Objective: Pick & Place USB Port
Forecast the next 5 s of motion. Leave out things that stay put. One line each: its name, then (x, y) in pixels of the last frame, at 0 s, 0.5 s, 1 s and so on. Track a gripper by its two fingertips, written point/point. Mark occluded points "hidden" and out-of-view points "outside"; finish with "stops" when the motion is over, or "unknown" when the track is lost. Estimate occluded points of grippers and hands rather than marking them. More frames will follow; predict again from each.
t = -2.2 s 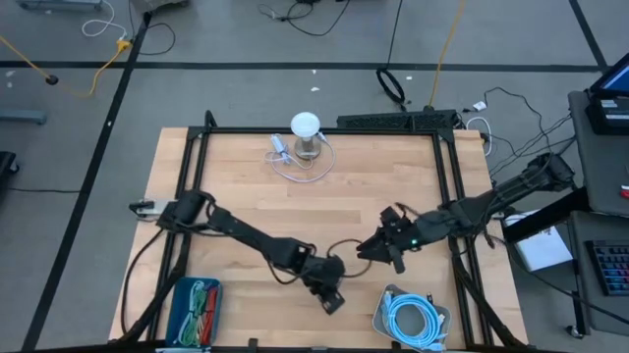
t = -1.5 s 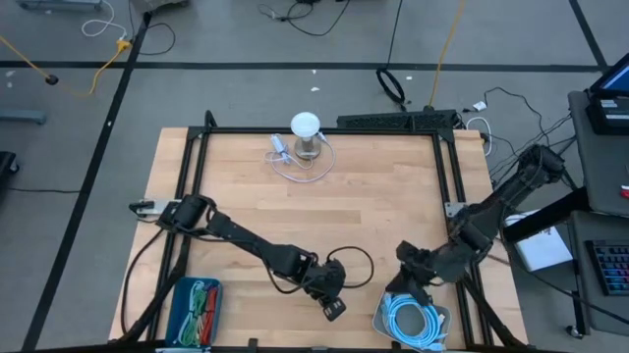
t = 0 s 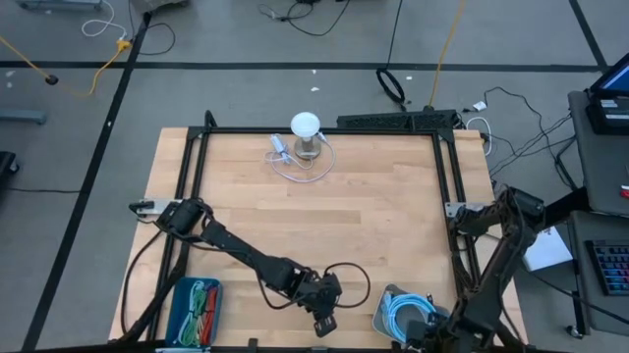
gray tray with coiled blue cable: (411, 318) (411, 317) (410, 309) stops
robot's left gripper: (333, 313)/(333, 313) (332, 313)/(332, 313) (332, 313)/(332, 313) (354, 292)/(354, 292) (359, 285)/(359, 285) (368, 295)/(368, 295) (372, 292)/(372, 292) (376, 289)/(376, 289) (381, 296)/(381, 296) (391, 291)/(391, 291) (317, 247)/(317, 247)
robot's right gripper: outside outside (425, 341)/(425, 341) (392, 285)/(392, 285) (379, 246)/(379, 246) (353, 252)/(353, 252) (359, 259)/(359, 259) (359, 260)/(359, 260) (360, 261)/(360, 261) (362, 262)/(362, 262) (366, 268)/(366, 268)

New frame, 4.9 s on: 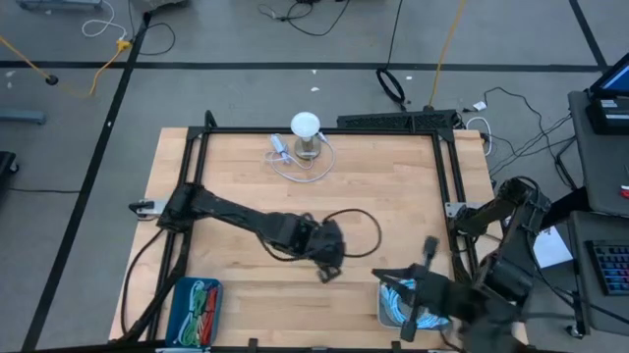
gray tray with coiled blue cable: (413, 305) (413, 305) (416, 306) (430, 309) (435, 310) (435, 310) (437, 313) (439, 319) stops
robot's left gripper: (331, 250)/(331, 250) (297, 248)/(297, 248) (295, 254)/(295, 254) (294, 255)/(294, 255) (294, 255)/(294, 255) (296, 252)/(296, 252) (294, 256)/(295, 256) (294, 256)/(294, 256) (294, 255)/(294, 255) (299, 253)/(299, 253) (276, 227)/(276, 227)
robot's right gripper: (372, 268)/(372, 268) (358, 295)/(358, 295) (367, 294)/(367, 294) (387, 300)/(387, 300) (388, 304)/(388, 304) (403, 239)/(403, 239) (425, 253)/(425, 253) (429, 271)/(429, 271) (424, 266)/(424, 266) (396, 249)/(396, 249) (403, 237)/(403, 237)

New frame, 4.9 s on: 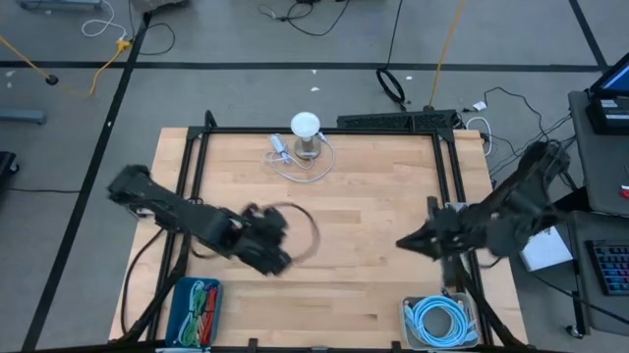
robot's left gripper: (289, 238)/(289, 238) (267, 202)/(267, 202) (269, 199)/(269, 199) (261, 210)/(261, 210) (261, 214)/(261, 214) (260, 215)/(260, 215) (231, 220)/(231, 220) (239, 220)/(239, 220) stops
robot's right gripper: (393, 244)/(393, 244) (442, 204)/(442, 204) (447, 219)/(447, 219) (445, 231)/(445, 231) (426, 243)/(426, 243) (411, 256)/(411, 256) (408, 252)/(408, 252) (402, 237)/(402, 237) stops

